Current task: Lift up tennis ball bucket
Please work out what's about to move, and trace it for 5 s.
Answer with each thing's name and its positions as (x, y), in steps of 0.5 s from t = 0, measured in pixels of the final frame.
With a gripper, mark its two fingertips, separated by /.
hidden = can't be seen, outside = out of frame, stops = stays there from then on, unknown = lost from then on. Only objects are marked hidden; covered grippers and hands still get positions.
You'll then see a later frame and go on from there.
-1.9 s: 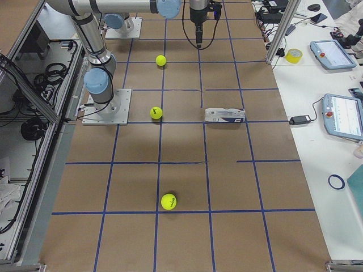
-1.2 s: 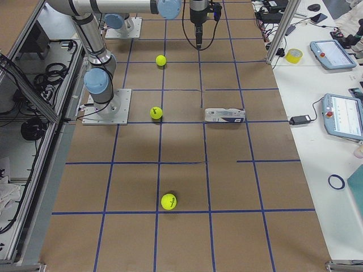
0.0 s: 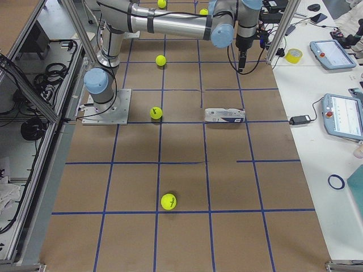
clear tennis ball can with white label: (225, 116) (225, 116) (225, 116) (225, 116) (225, 108) (225, 98) (225, 87) (222, 75) (216, 62) (210, 50) (204, 46)
robot's right gripper: (242, 61)/(242, 73) (251, 85)/(250, 97) (245, 103)/(245, 115) (241, 109)/(244, 121) (239, 110)/(242, 122) (238, 110)/(240, 120) (239, 85)/(245, 94) (229, 60)/(239, 65) (215, 44)/(225, 45) (204, 39)/(214, 39) (199, 36)/(209, 36)

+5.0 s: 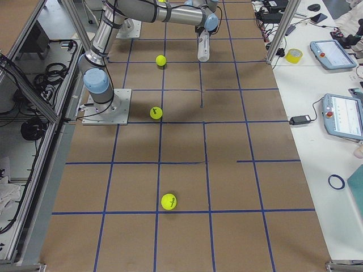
clear tennis ball can with white label: (204, 46) (202, 47) (201, 48) (201, 49) (201, 49) (201, 49) (202, 49) (202, 50) (204, 47) (206, 43) (209, 39)
robot's left gripper: outside outside outside outside/(192, 0) (196, 13)/(196, 16) (200, 28)/(200, 30) (200, 36)/(200, 37) (200, 39)/(201, 39) (203, 36)/(203, 36) (209, 28)/(209, 28) (215, 26)/(216, 26)
robot's right gripper: (199, 36)/(209, 36) (196, 37)/(207, 37) (198, 37)/(210, 37) (205, 33)/(218, 35) (212, 33)/(226, 39) (213, 32)/(227, 40) (214, 28)/(225, 37) (211, 27)/(218, 37) (210, 28)/(214, 39) (209, 28)/(209, 39) (209, 28)/(207, 39)

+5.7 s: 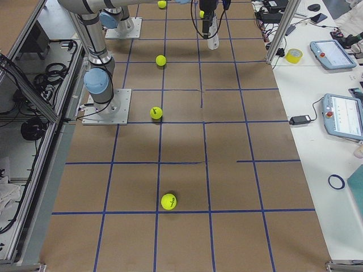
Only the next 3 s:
clear tennis ball can with white label: (213, 33) (213, 36) (213, 39) stops
robot's left gripper: (210, 27)/(210, 27) (209, 32)/(209, 33) (210, 34)/(210, 35) (215, 21)/(212, 29) (207, 1)/(205, 10) outside/(193, 4) outside

